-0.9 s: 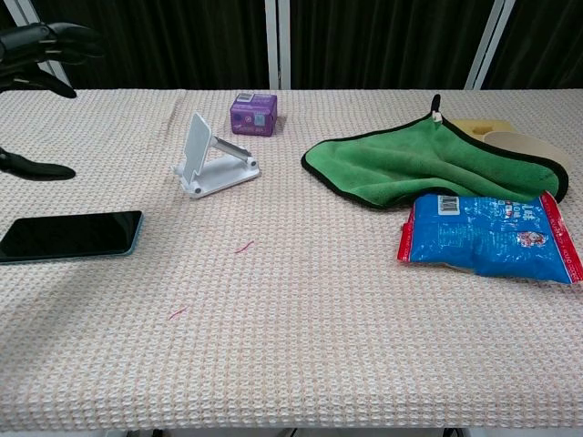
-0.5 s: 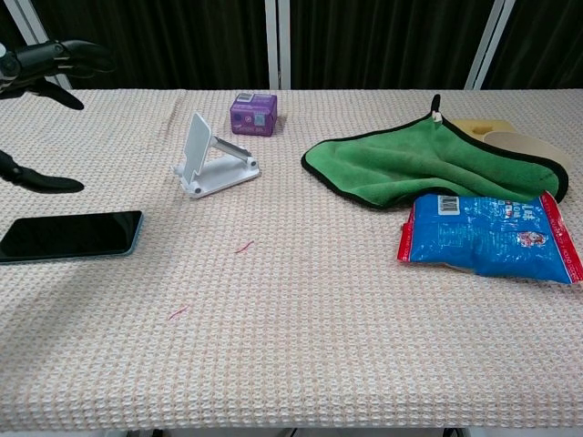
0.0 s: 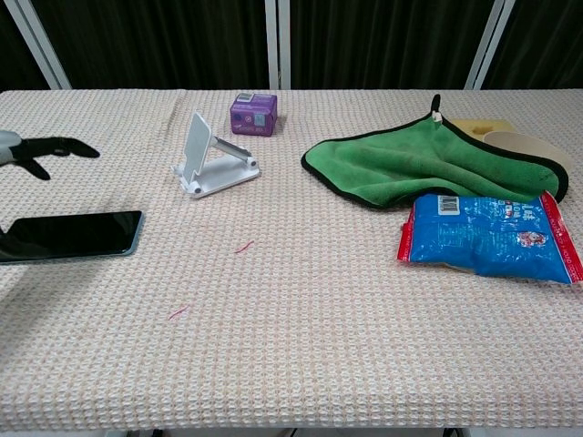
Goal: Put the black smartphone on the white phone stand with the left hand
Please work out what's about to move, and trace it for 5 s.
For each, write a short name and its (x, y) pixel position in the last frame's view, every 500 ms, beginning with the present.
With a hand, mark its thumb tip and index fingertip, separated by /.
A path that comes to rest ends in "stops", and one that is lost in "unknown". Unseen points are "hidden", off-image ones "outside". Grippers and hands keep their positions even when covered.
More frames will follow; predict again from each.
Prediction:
black smartphone: (71, 237) (71, 237) (71, 237) (71, 234) (79, 225) (97, 201) (103, 163) (111, 117) (152, 84) (187, 91) (192, 101)
left robot hand: (49, 253)/(98, 155) (77, 261)/(107, 184) (96, 263)/(111, 204) (91, 260)/(110, 209) (89, 251)/(114, 200) (107, 219)/(123, 180) (112, 171)/(120, 141) (121, 120)/(126, 93) (164, 89)/(163, 68) (201, 93)/(191, 64) (207, 104)/(196, 75)

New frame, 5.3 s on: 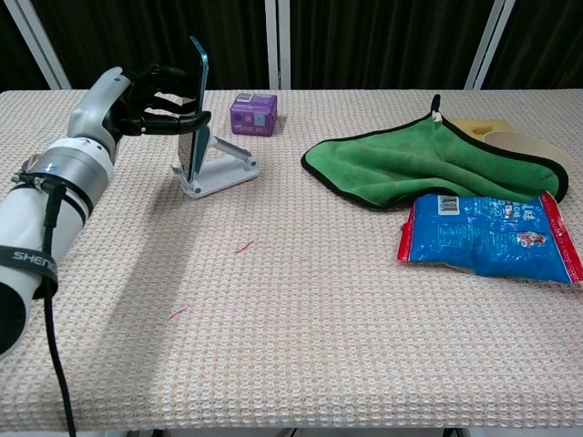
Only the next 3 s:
black smartphone: (195, 110) (201, 119) (202, 123) (203, 124) stops
left robot hand: (210, 116)/(200, 84) (218, 126)/(208, 92) (217, 130)/(208, 94) (218, 131)/(208, 93) (212, 126)/(199, 79) (177, 114)/(164, 52) (124, 102)/(116, 25)

